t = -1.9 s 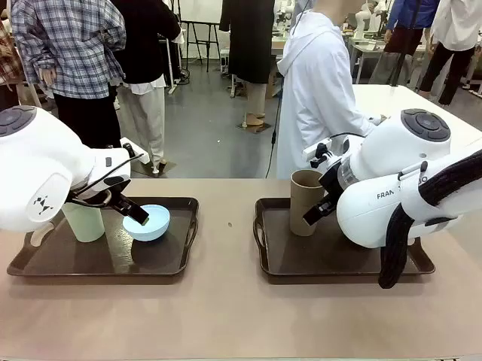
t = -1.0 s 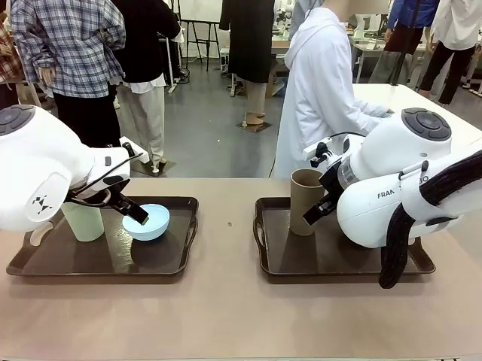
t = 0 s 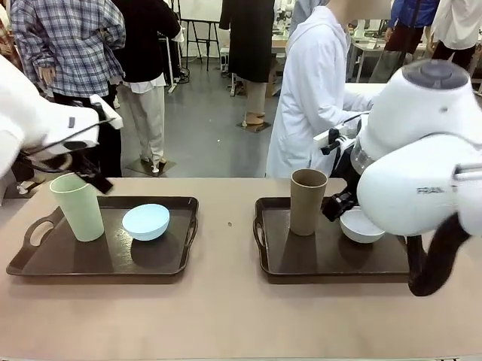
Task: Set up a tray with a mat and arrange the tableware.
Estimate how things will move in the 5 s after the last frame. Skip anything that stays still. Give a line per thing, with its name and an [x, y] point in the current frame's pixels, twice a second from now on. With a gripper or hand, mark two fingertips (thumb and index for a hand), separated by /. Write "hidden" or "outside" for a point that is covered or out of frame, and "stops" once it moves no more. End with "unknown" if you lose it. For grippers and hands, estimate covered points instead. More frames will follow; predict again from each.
teal cloth mat: hidden [386, 115] [370, 121] [341, 133] [312, 145] [325, 154] [329, 158] [329, 159] [325, 156] [315, 150] [292, 148]
hand on the left: outside [389, 118]/[392, 124] [361, 119]/[361, 128] [327, 127]/[323, 137] [292, 135]/[285, 146] [307, 142]/[297, 153] [310, 145]/[300, 156] [310, 146]/[300, 156] [305, 144]/[296, 155] [295, 137]/[287, 147] [288, 128]/[279, 137]
hand on the right: outside [385, 105]/[390, 110] [367, 108]/[370, 114] [350, 120]/[354, 127] [333, 132]/[337, 141] [346, 142]/[352, 150] [348, 144]/[356, 153] [347, 145]/[356, 154] [343, 144]/[352, 152] [336, 139]/[343, 148] [330, 139]/[332, 146]
robot's left gripper: [111, 192]/[86, 170] [48, 228]/[25, 202] [64, 220]/[41, 197] [36, 194]/[30, 196] outside outside outside stops
robot's right gripper: [361, 201]/[331, 220] [389, 232]/[350, 251] [392, 224]/[354, 239] [444, 214]/[413, 202] outside outside outside stops

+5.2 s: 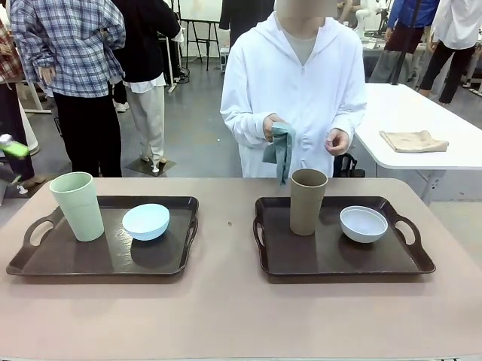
teal cloth mat: [280, 150] [299, 144] [305, 142] [308, 145] [310, 145] [312, 145] [314, 146] [315, 150] [317, 153] [315, 148] [303, 149]
hand on the left: [285, 124]/[278, 133] [295, 116]/[290, 128] [309, 110]/[307, 120] [312, 110]/[318, 118] [311, 115]/[314, 122] [308, 117]/[307, 125] [304, 119]/[301, 129] [290, 123]/[286, 132] [268, 124]/[266, 133] [267, 116]/[267, 126] [284, 105]/[284, 113]
hand on the right: [329, 141]/[327, 147] [318, 123]/[316, 132] [316, 112]/[318, 124] [320, 110]/[322, 120] [322, 109]/[324, 119] [325, 113]/[329, 121] [329, 117]/[333, 123] [342, 124]/[349, 129] [366, 134]/[374, 138] [366, 134]/[371, 140] [342, 126]/[339, 131]
robot's left gripper: [20, 158]/[12, 183] [100, 147]/[84, 150] [160, 167]/[146, 149] [181, 178]/[167, 160] [184, 175]/[171, 158] [244, 177]/[238, 160] [255, 179]/[251, 161] [268, 193]/[267, 174] [270, 209]/[273, 188] [272, 209]/[275, 188] [277, 209]/[278, 188]
robot's right gripper: outside [476, 204]/[444, 182] [448, 207]/[409, 190] [434, 211]/[396, 194] [428, 211]/[391, 196] [409, 208]/[372, 197] [407, 211]/[370, 201] [409, 216]/[371, 208] [404, 227]/[366, 220] stops

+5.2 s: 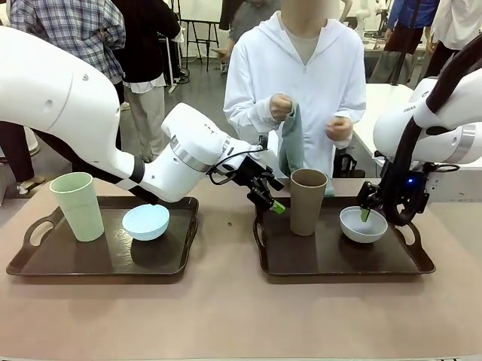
brown cup: [307, 202] [307, 202] [309, 202] [312, 203] [312, 202] [310, 200] [301, 202] [299, 166] [304, 123] [302, 135] [303, 133]
white bowl: [363, 224] [363, 224] [363, 224] [363, 224] [359, 224] [353, 224] [354, 220] [380, 188] [410, 155] [405, 162] [405, 162]
teal cloth mat: [297, 149] [302, 149] [309, 151] [314, 153] [315, 155] [315, 156] [316, 151] [313, 119] [310, 129] [320, 173] [336, 199]
hand on the left: [291, 100]/[291, 108] [301, 104]/[296, 111] [311, 108]/[310, 114] [320, 111]/[316, 120] [320, 113]/[317, 122] [314, 116]/[315, 123] [288, 121]/[288, 128] [246, 75]/[249, 83] [236, 89]/[239, 99] [256, 151]/[255, 159] [266, 203]/[265, 209]
hand on the right: [332, 123]/[326, 128] [317, 114]/[314, 121] [322, 114]/[321, 122] [319, 115]/[323, 123] [318, 115]/[324, 124] [321, 116]/[327, 124] [340, 118]/[345, 127] [383, 73]/[375, 80] [385, 70]/[378, 77] [410, 137]/[413, 146] [432, 196]/[437, 205]
robot's left gripper: [283, 211]/[283, 189] [290, 213]/[289, 192] [299, 218]/[298, 198] [309, 224]/[309, 202] [316, 218]/[315, 200] [315, 211]/[315, 206] [303, 217]/[303, 200] [300, 188]/[300, 169] [304, 146]/[302, 124] [303, 156]/[301, 134] [304, 154]/[302, 132]
robot's right gripper: [400, 226]/[365, 221] [394, 226]/[360, 221] [391, 228]/[358, 222] [386, 228]/[354, 222] [381, 229]/[357, 225] [372, 229]/[366, 228] [372, 226]/[370, 226] [398, 197]/[396, 197] [435, 162]/[433, 162] [431, 170]/[429, 169] [430, 169]/[428, 169]

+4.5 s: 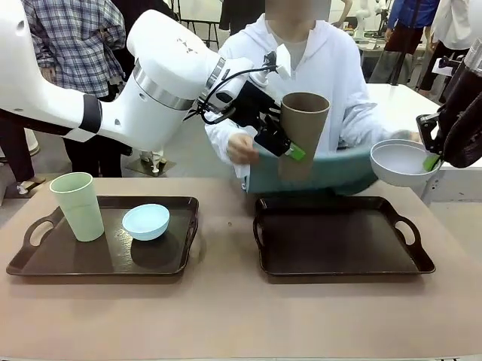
teal cloth mat: [320, 173] [336, 199] [337, 217] [339, 236] [340, 241] [340, 238] [339, 234] [341, 231] [341, 236] stops
hand on the left: [256, 151]/[255, 159] [266, 203]/[265, 209] [264, 199]/[260, 206] [262, 195]/[256, 203] [264, 189]/[257, 196] [269, 182]/[261, 187] [269, 174]/[261, 180] [273, 161]/[268, 171] [264, 177]/[259, 181] [257, 180]/[251, 183] [252, 175]/[245, 179]
hand on the right: [410, 137]/[413, 146] [432, 196]/[437, 205] [402, 192]/[410, 200] [373, 188]/[384, 195] [361, 181]/[370, 188] [361, 171]/[363, 180] [368, 168]/[374, 173] [401, 168]/[408, 178] [385, 182]/[393, 187] [362, 183]/[369, 186] [334, 175]/[341, 179]

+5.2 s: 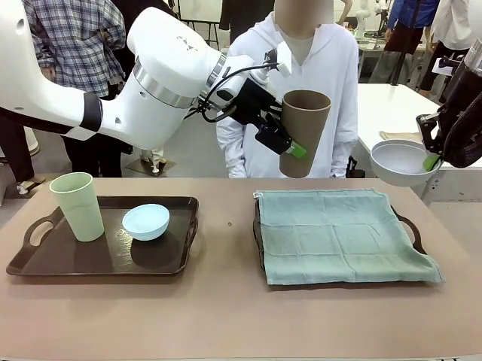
brown cup: [303, 133] [299, 148] [297, 187] [298, 193] [299, 199] [301, 205] [302, 210] stops
white bowl: [405, 162] [398, 176] [374, 220] [371, 224] [366, 228] [359, 230] [354, 232] stops
robot's left gripper: [305, 154]/[303, 132] [301, 167]/[300, 146] [299, 205]/[299, 184] [300, 210]/[301, 189] [300, 218]/[301, 197] [303, 225]/[306, 204] [302, 228]/[306, 205] [293, 225]/[296, 203] [268, 224]/[270, 205] [221, 199]/[208, 184] [178, 190]/[151, 173]
robot's right gripper: [430, 169]/[428, 169] [424, 182]/[422, 182] [395, 224]/[394, 224] [391, 226]/[389, 226] [384, 236]/[383, 236] [374, 239]/[373, 239] [381, 238]/[362, 235] [390, 231]/[358, 226] [395, 222]/[363, 220] [398, 206]/[364, 207] [401, 200]/[367, 202]

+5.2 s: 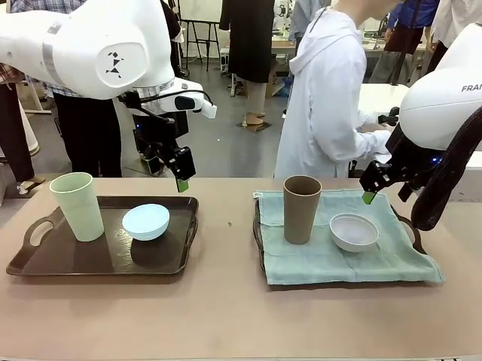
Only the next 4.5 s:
beige cloth mat: hidden [379, 114] [363, 117] [330, 123] [281, 130] [221, 133] [180, 135] [149, 144] [129, 154] [130, 160]
hand on the left: outside [382, 120]/[384, 127] [353, 114]/[354, 121] [312, 116]/[313, 123] [258, 117]/[257, 125] [204, 114]/[198, 123] [174, 113]/[164, 119] [146, 119]/[137, 124] [111, 132]/[103, 138] [102, 142]/[95, 149]
hand on the right: [382, 126]/[392, 129] [371, 106]/[383, 112] [358, 103]/[367, 110] [335, 111]/[341, 118] [292, 119]/[297, 128] [236, 125]/[239, 135] [195, 129]/[197, 140] [163, 138]/[163, 149] [146, 145]/[151, 155] [150, 150]/[157, 158]
robot's left gripper: [183, 190]/[158, 173] [185, 190]/[161, 173] [186, 190]/[162, 174] [155, 185]/[129, 174] [41, 171]/[16, 174] outside outside outside stops
robot's right gripper: [401, 200]/[366, 201] [399, 199]/[365, 201] [400, 199]/[365, 201] [418, 197]/[382, 196] [477, 207]/[441, 191] outside outside outside stops

